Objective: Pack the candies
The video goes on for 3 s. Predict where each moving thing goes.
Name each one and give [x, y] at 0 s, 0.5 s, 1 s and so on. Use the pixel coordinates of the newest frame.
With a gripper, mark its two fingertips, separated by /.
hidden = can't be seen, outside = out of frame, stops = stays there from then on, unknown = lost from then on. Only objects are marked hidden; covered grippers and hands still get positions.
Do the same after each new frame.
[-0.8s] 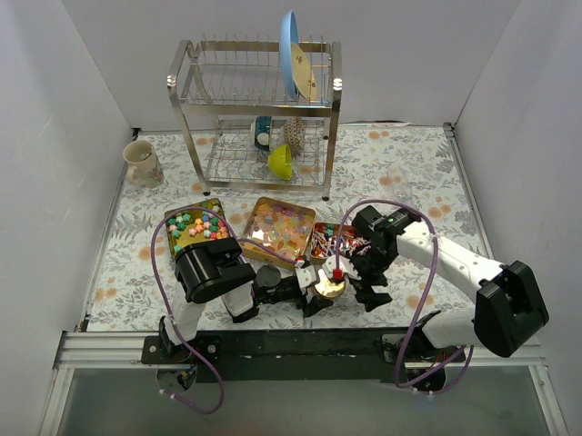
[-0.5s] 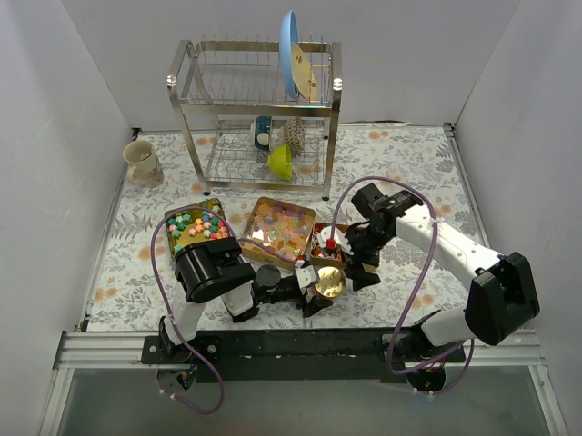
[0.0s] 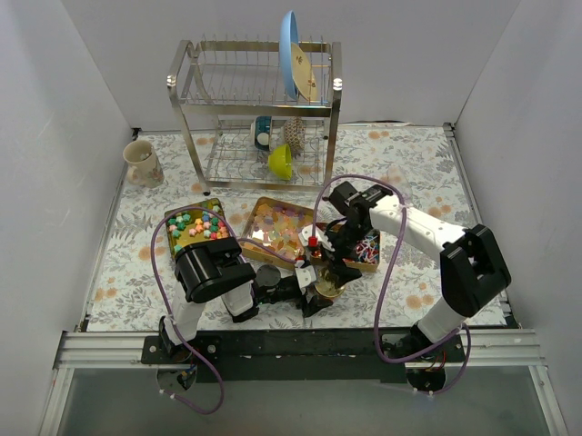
robot's left gripper: [322, 276]/[331, 303] [322, 276]/[331, 303] [323, 278]/[331, 305] [324, 279]/[331, 306] [311, 278]/[319, 310] [287, 231]/[304, 258] [194, 205]/[223, 202]
robot's right gripper: [335, 286]/[322, 261] [339, 294]/[324, 269] [347, 298]/[332, 271] [369, 311]/[358, 284] [356, 271]/[355, 245] [377, 231]/[398, 210] [399, 215]/[430, 203]

